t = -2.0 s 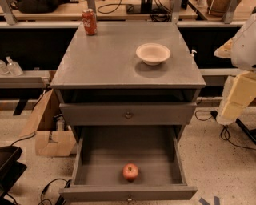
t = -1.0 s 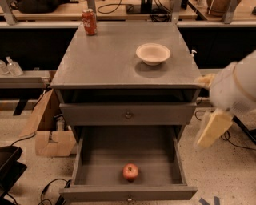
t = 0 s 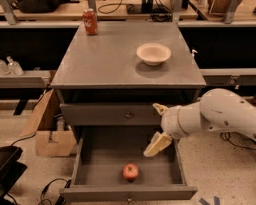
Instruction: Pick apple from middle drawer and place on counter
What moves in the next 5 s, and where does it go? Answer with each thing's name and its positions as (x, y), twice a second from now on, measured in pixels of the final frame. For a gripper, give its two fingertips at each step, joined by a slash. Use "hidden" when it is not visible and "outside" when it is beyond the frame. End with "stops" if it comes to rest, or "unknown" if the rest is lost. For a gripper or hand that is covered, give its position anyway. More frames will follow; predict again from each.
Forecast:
robot gripper with yellow fingers: (153, 105)/(145, 155) (153, 104)/(144, 153) (152, 116)/(143, 162) (149, 128)/(142, 173) (144, 131)/(140, 173) (139, 133)/(138, 174) (137, 135)/(137, 175) (134, 139)/(136, 178) (131, 142)/(135, 181) (129, 146)/(133, 182) (124, 152)/(128, 180)

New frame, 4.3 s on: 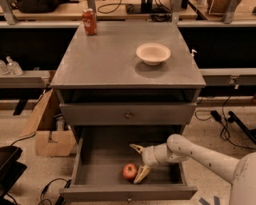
red apple: (130, 171) (129, 170) (127, 169) (125, 167) (124, 163) (126, 147) (132, 125) (133, 90) (130, 61) (112, 53) (94, 54)
robot gripper with yellow fingers: (130, 145)/(135, 183) (126, 150)/(130, 181) (122, 155)/(125, 179) (119, 159)/(121, 177) (117, 155)/(119, 173) (119, 139)/(122, 157) (123, 118)/(128, 135) (124, 82)/(127, 97) (121, 54)/(121, 67) (103, 46)/(102, 58) (85, 48)/(82, 58)

